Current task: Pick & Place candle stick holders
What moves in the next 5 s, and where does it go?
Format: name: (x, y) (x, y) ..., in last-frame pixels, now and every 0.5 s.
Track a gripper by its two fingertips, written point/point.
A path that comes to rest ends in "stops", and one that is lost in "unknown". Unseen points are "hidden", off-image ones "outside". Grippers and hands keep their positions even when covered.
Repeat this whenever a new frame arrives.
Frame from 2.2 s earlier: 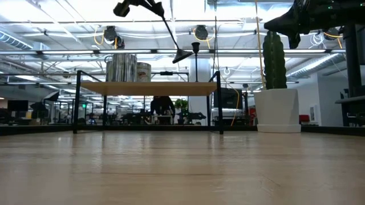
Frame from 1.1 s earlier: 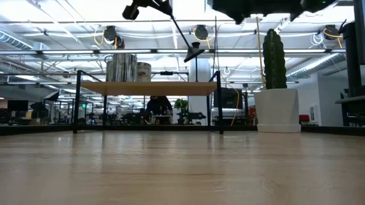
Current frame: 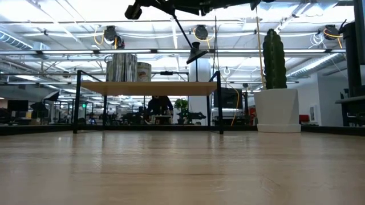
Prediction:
black candlestick holder: (184, 33) (189, 29) (191, 27) (192, 25) (193, 26) (195, 31) (195, 34) (195, 36) (194, 38) (193, 38) (195, 43)
robot's left gripper: (167, 11)/(168, 11) (171, 7)/(171, 6) (172, 5)/(172, 4) (173, 1)/(173, 0) (173, 0)/outside (176, 9)/(177, 8) (175, 13)/(175, 13) (175, 13)/(175, 13) (175, 12)/(176, 12) (175, 13)/(176, 12) (173, 18)/(178, 9)
robot's right gripper: (175, 2)/(177, 7) (172, 8)/(174, 13) (173, 12)/(175, 17) (173, 12)/(174, 18) (174, 15)/(175, 19) (172, 6)/(173, 11) (172, 6)/(174, 11) (172, 8)/(174, 11) (173, 11)/(175, 14) (173, 11)/(175, 14) (175, 17)/(177, 20)

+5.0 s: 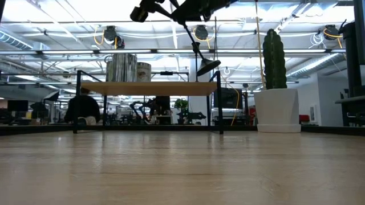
black candlestick holder: (195, 43) (199, 42) (197, 36) (196, 32) (196, 33) (189, 30) (184, 36) (178, 41) (173, 46) (171, 48) (169, 50)
robot's left gripper: (173, 18)/(178, 9) (164, 10)/outside (153, 5)/outside (153, 5)/outside (149, 9)/outside (149, 10)/(154, 0) (138, 1)/outside outside (112, 10)/outside (112, 16)/(113, 3) (112, 16)/(113, 4)
robot's right gripper: (175, 17)/(177, 20) (179, 16)/(182, 18) (181, 4)/(184, 7) (182, 4)/(186, 8) (186, 10)/(189, 14) outside/(182, 4) outside/(177, 3) (169, 8)/(172, 12) (168, 17)/(172, 19) (162, 26)/(167, 27) (163, 26)/(168, 27)

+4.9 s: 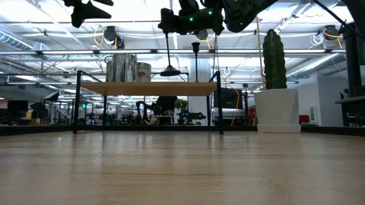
black candlestick holder: (169, 49) (169, 54) (169, 54) (169, 54) (171, 49) (171, 47) (169, 51) (169, 50) (169, 52) (170, 56) (170, 58)
robot's right gripper: (163, 25)/(168, 26) (160, 30)/(165, 31) (159, 30)/(164, 31) (160, 33)/(165, 33) (164, 28)/(169, 28) (164, 21)/(169, 22) (161, 25)/(167, 25) (160, 24)/(165, 24) (162, 30)/(167, 30) (162, 32)/(167, 32) (162, 33)/(167, 33)

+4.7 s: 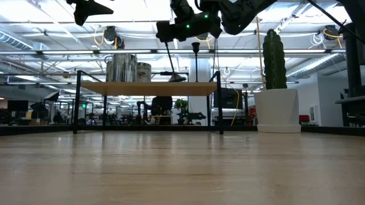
robot's left gripper: (114, 12)/outside (114, 12)/outside (114, 11)/outside (113, 13)/(113, 1) (112, 16)/(112, 3) (112, 15)/(112, 3) (112, 15)/(112, 3) (112, 15)/(112, 2) (114, 9)/outside (108, 17)/(107, 3) (106, 21)/(105, 6)
robot's right gripper: (162, 35)/(167, 34) (161, 35)/(166, 35) (161, 37)/(167, 37) (161, 37)/(167, 37) (162, 38)/(169, 36) (164, 36)/(172, 33) (166, 16)/(174, 13) (181, 10)/(186, 7) (207, 2)/(208, 2) outside outside

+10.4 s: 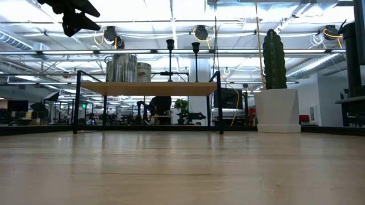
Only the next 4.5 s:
black candlestick holder: hidden hidden hidden (330, 48) (228, 26) (209, 32) (204, 43) (199, 53) (198, 57) (198, 56)
robot's left gripper: (100, 29)/(99, 16) (101, 28)/(100, 15) (101, 26)/(99, 12) (91, 9)/outside (85, 12)/outside stops
robot's right gripper: outside outside outside outside outside (227, 9)/(227, 10) (217, 27)/(218, 27) (214, 33)/(214, 33) (212, 35)/(212, 36) (214, 36)/(215, 37)

